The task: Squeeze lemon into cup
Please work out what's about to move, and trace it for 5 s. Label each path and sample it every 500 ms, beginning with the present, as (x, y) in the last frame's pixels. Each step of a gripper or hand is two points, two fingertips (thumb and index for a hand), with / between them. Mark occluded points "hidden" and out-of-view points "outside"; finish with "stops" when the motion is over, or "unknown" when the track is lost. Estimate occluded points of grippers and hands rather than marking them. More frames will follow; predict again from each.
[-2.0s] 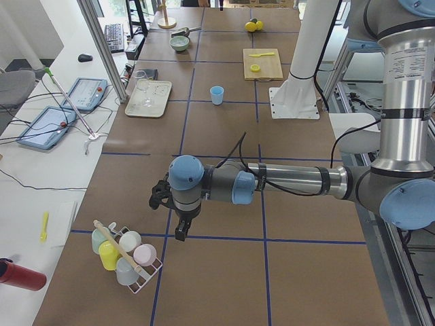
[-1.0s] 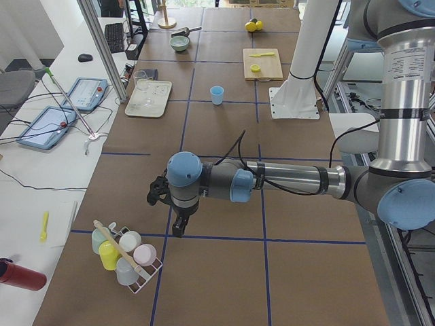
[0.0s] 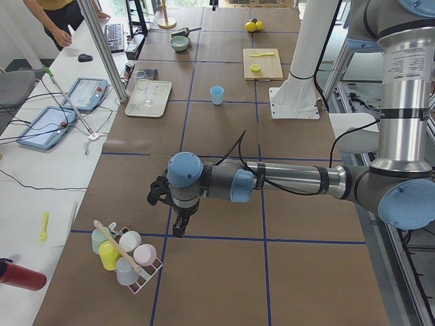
hand on the left: (71, 40)/(69, 46) (76, 48)/(77, 51) (82, 55)/(86, 55) (89, 59)/(95, 56) (98, 48)/(105, 44) (107, 37)/(115, 32) (111, 32)/(119, 28) (111, 32)/(119, 27) (109, 32)/(116, 28) (105, 35)/(111, 32) (96, 48)/(102, 45)
robot's right gripper: (214, 12)/(211, 7) (223, 28)/(221, 24) (239, 52)/(238, 45) (253, 67)/(252, 59) (255, 72)/(254, 64) stops

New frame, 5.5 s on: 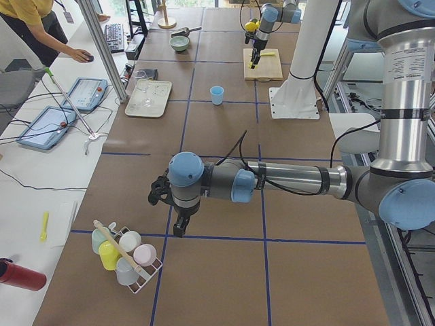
yellow lemon half: (252, 65) (243, 70) (233, 74) (223, 78) (219, 83) (217, 88) hidden hidden hidden hidden hidden
hand on the left: (86, 60)/(92, 58) (92, 55)/(99, 52) (99, 49)/(105, 45) (105, 43)/(111, 39) (95, 52)/(101, 49) (86, 57)/(92, 54) (88, 34)/(94, 32) (89, 23)/(95, 20) outside outside outside
robot's left gripper: (182, 231)/(192, 208) (182, 232)/(192, 208) (183, 232)/(192, 209) (183, 233)/(193, 209) (184, 233)/(193, 210) (184, 234)/(193, 210) (184, 234)/(194, 210) (183, 233)/(193, 210) (168, 222)/(181, 201) (150, 194)/(167, 176) (168, 165)/(183, 149)
robot's right gripper: (252, 69)/(251, 64) (247, 71)/(247, 65) (235, 74)/(236, 68) (222, 81)/(224, 75) (215, 90)/(217, 83) (214, 92)/(216, 85) (215, 92)/(217, 84) (212, 87)/(214, 78) (199, 63)/(198, 54) (190, 29)/(187, 22) (206, 15)/(205, 8)

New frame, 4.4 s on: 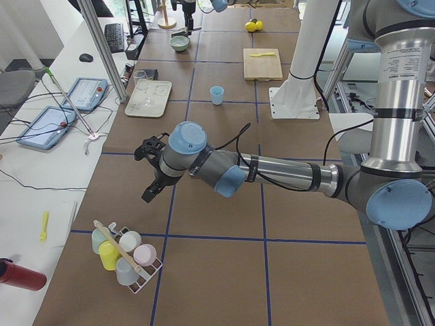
steel muddler with black tip: hidden (211, 173) (211, 173) (211, 173) (211, 173) (211, 172) (211, 170) (208, 162) (198, 128) (187, 95) (194, 76)
robot's left gripper: (150, 199)/(167, 181) (162, 171)/(178, 155) (178, 165)/(187, 148) (189, 175)/(192, 161) (197, 175)/(199, 163) (197, 178)/(198, 167) (197, 176)/(198, 171) (195, 168)/(196, 163) (174, 121)/(176, 117) (171, 82)/(174, 78) (187, 67)/(192, 65)
robot's right gripper: (190, 36)/(187, 28) (202, 17)/(200, 10) (215, 11)/(214, 4) (218, 10)/(216, 4) (219, 10)/(218, 4) (220, 10)/(218, 4) (219, 9)/(218, 3) (219, 9)/(218, 3) (220, 9)/(218, 3) (221, 9)/(220, 3) (222, 8)/(221, 1)

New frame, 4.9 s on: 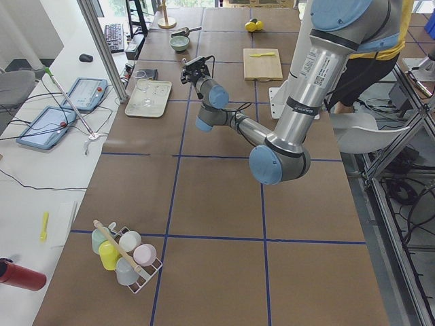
steel muddler with black tip: (192, 77) (208, 69) (210, 69) (212, 70) (214, 75) (216, 79) (216, 80) (208, 75) (201, 70) (193, 92) (187, 121)
robot's left gripper: (185, 68)/(190, 65) (202, 58)/(207, 56) (205, 54)/(210, 53) (207, 58)/(211, 56) (209, 63)/(214, 61) (213, 68)/(217, 67) (213, 69)/(218, 68) (209, 58)/(214, 56) (197, 55)/(202, 53) (184, 80)/(189, 78) (176, 110)/(180, 108)

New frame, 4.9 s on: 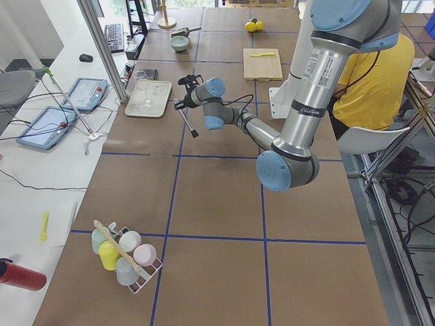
steel muddler with black tip: (186, 119) (192, 140) (200, 156) (206, 166) (205, 169) (206, 170) (206, 170) (206, 170) hidden hidden hidden
hand on the left: outside outside outside outside outside outside outside (347, 73)/(345, 71) (345, 85)/(341, 86) (344, 91)/(339, 95) (344, 88)/(340, 91)
robot's left gripper: (176, 107)/(181, 106) (173, 129)/(177, 127) (187, 157)/(189, 153) (191, 170)/(192, 166) (191, 173)/(192, 169) (191, 172)/(192, 168) (190, 162)/(195, 150) (168, 182)/(180, 168) (169, 236)/(180, 214) (183, 248)/(190, 223) (184, 250)/(191, 224)

